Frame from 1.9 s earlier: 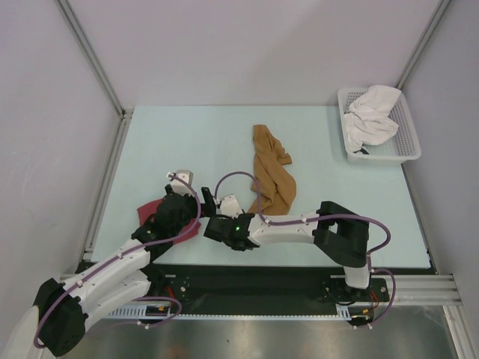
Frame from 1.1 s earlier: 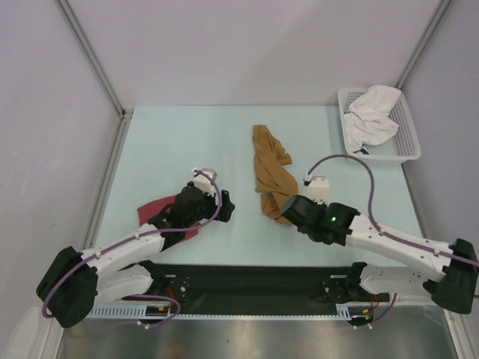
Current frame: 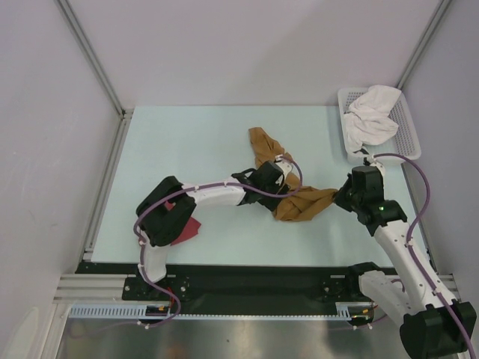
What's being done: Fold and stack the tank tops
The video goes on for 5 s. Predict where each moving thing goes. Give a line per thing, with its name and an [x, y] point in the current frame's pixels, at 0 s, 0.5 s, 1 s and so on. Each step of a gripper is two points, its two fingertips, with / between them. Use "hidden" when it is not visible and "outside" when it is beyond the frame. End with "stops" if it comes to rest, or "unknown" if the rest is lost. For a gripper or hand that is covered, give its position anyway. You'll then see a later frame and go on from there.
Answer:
brown tank top: [287, 182] [287, 182] [289, 176] [259, 164] [268, 208] [284, 206] [287, 179] [283, 179] [283, 179] [281, 179] [272, 177]
robot's left gripper: [260, 191]/[275, 203] [266, 188]/[266, 188] [236, 157]/[236, 157] [193, 141]/[193, 141] [208, 176]/[208, 176] [236, 178]/[236, 178] [240, 139]/[252, 140] [219, 146]/[241, 149] [244, 177]/[260, 183] [250, 181]/[250, 181] [198, 155]/[202, 154]
robot's right gripper: [336, 196]/[336, 196] [337, 194]/[337, 194] [337, 168]/[337, 168] [348, 132]/[348, 132] [353, 150]/[353, 150] [329, 151]/[329, 151] [321, 114]/[333, 122] [330, 143]/[339, 150] [338, 178]/[351, 187] [340, 194]/[349, 202] [338, 204]/[344, 211]

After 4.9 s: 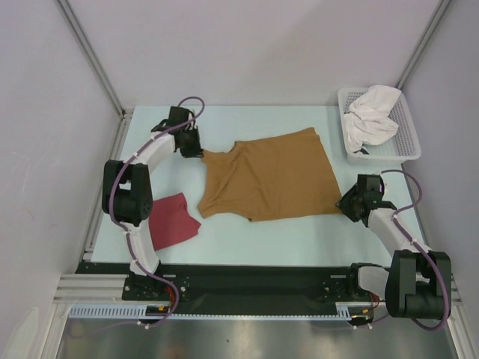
brown tank top: [272, 177] [272, 177] [272, 177] [272, 177] [272, 177] [272, 178] [273, 181] [275, 186] stops
robot's left gripper: [203, 156]/[204, 156] [188, 155]/[208, 150] [212, 184]/[233, 186] [214, 210]/[235, 213] [236, 222]/[254, 228] [250, 220]/[260, 223] [255, 226]/[255, 226] [252, 238]/[252, 238] [255, 235]/[255, 235] [253, 224]/[253, 224] [249, 211]/[249, 211]
robot's right gripper: [338, 204]/[344, 211] [340, 202]/[346, 209] [342, 208]/[348, 216] [347, 210]/[347, 210] [349, 209]/[349, 209] [348, 210]/[348, 210] [349, 213]/[349, 213] [355, 219]/[355, 219] [356, 214]/[356, 214] [353, 195]/[353, 195] [347, 186]/[347, 186]

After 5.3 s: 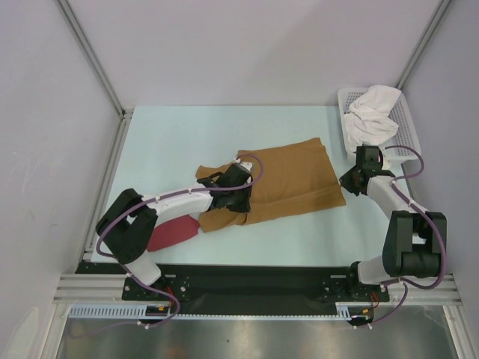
robot's left gripper: [249, 209]/[249, 209] [249, 202]/[249, 202] [244, 199]/[246, 200] [232, 188]/[248, 190] [227, 149]/[243, 149] [231, 153]/[245, 155] [230, 150]/[244, 151] [229, 150]/[242, 151] [233, 151]/[245, 152] [243, 153]/[243, 153] [240, 152]/[240, 152]
robot's right gripper: [344, 184]/[344, 184] [342, 180]/[342, 180] [338, 175]/[340, 177] [335, 164]/[340, 168] [320, 129]/[325, 133] [317, 143]/[326, 146] [314, 139]/[326, 142] [314, 138]/[320, 139] [316, 138]/[316, 138] [316, 138]/[316, 138] [322, 141]/[322, 141]

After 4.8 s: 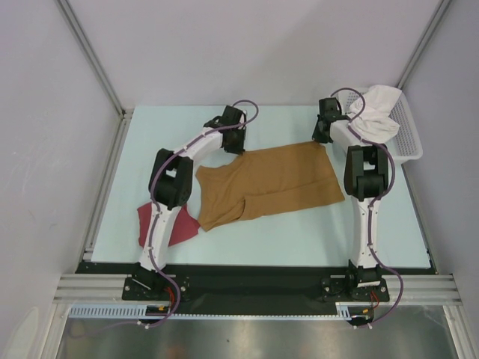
brown tank top: [272, 184] [271, 183] [269, 187] [269, 191] stops
robot's left gripper: [241, 153]/[241, 153] [239, 150]/[239, 150] [240, 159]/[240, 159] [242, 171]/[242, 171] [242, 182]/[242, 182] [243, 190]/[243, 190] [239, 194]/[242, 194] [227, 183]/[245, 186] [209, 178]/[229, 179] [197, 185]/[218, 183] [196, 198]/[217, 196]
robot's right gripper: [319, 141]/[319, 141] [322, 139]/[322, 139] [326, 145]/[326, 145] [331, 156]/[331, 156] [338, 164]/[338, 164] [337, 167]/[337, 167] [338, 173]/[343, 177] [339, 157]/[349, 164] [319, 165]/[329, 169] [333, 168]/[337, 170] [321, 159]/[334, 164]

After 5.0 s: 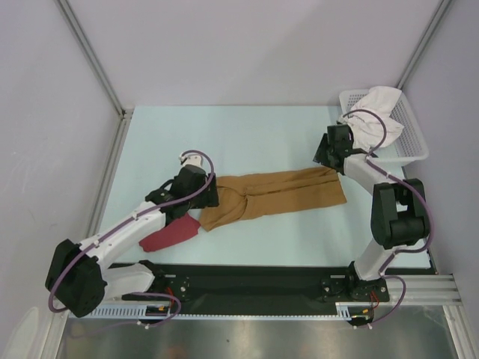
brown tank top: [269, 195] [269, 195] [269, 195] [269, 195] [273, 193] [278, 187] [282, 179] [282, 178] [266, 190] [260, 194] [260, 194]
robot's left gripper: [195, 198]/[217, 197] [185, 196]/[205, 191] [207, 227]/[222, 224] [209, 235]/[221, 225] [222, 211]/[230, 199] [222, 179]/[229, 167] [225, 153]/[234, 143] [227, 153]/[236, 142] [235, 146]/[244, 137] [231, 146]/[242, 138] [202, 153]/[215, 145]
robot's right gripper: [318, 158]/[330, 163] [257, 185]/[267, 182] [272, 180]/[282, 179] [285, 182]/[297, 183] [289, 180]/[301, 182] [294, 174]/[310, 178] [311, 154]/[327, 160] [312, 172]/[329, 177] [279, 211]/[297, 211] [289, 195]/[305, 198] [280, 170]/[289, 174]

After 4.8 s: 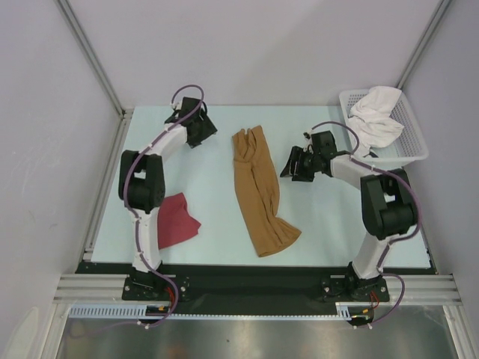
brown tank top: [260, 194] [260, 194] [260, 194] [269, 190] [271, 188] [271, 188] [268, 180] stops
robot's left gripper: [202, 143]/[215, 134] [204, 182]/[218, 175] [209, 180]/[223, 174] [223, 178]/[238, 173] [237, 165]/[250, 161] [245, 163]/[247, 162] [249, 151]/[249, 151] [231, 153]/[243, 148] [233, 167]/[247, 165] [222, 181]/[237, 179] [222, 181]/[236, 180]
robot's right gripper: [281, 175]/[292, 179] [271, 161]/[280, 165] [271, 161]/[271, 162] [293, 162]/[294, 163] [290, 157]/[296, 162] [288, 158]/[293, 161] [287, 155]/[287, 155] [284, 150]/[292, 154] [285, 151]/[285, 151] [280, 155]/[280, 155] [267, 160]/[267, 160]

